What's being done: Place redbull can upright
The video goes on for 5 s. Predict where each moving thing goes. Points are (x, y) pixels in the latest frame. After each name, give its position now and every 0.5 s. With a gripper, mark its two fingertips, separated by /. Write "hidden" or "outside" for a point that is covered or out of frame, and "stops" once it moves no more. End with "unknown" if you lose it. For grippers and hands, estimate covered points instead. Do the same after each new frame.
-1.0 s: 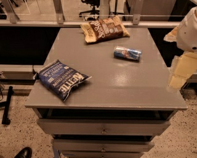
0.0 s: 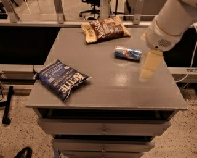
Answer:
blue and silver Red Bull can: (128, 54) (128, 54) (128, 54) (128, 54) (128, 54) (128, 54) (128, 53) (126, 48) (123, 43) (125, 41) (126, 39)
robot gripper with yellow fingers: (143, 80)/(142, 38) (128, 69)/(129, 35) (117, 61)/(121, 34) (117, 61)/(120, 36) (117, 61)/(120, 39) (118, 61)/(120, 43) (118, 59)/(119, 48) (116, 52)/(118, 42) (113, 46)/(115, 35) (116, 42)/(119, 31) (119, 39)/(123, 27)

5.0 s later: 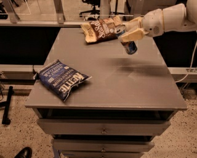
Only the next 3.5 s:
blue and silver Red Bull can: (126, 39) (128, 42) (130, 45) (131, 47) (130, 50) (130, 53) stops
robot gripper with yellow fingers: (119, 39)/(123, 27) (123, 40)/(126, 29) (127, 42)/(129, 31) (129, 44)/(132, 34) (128, 47)/(131, 37) (128, 50)/(131, 40) (129, 55)/(132, 40) (149, 59)/(149, 33)

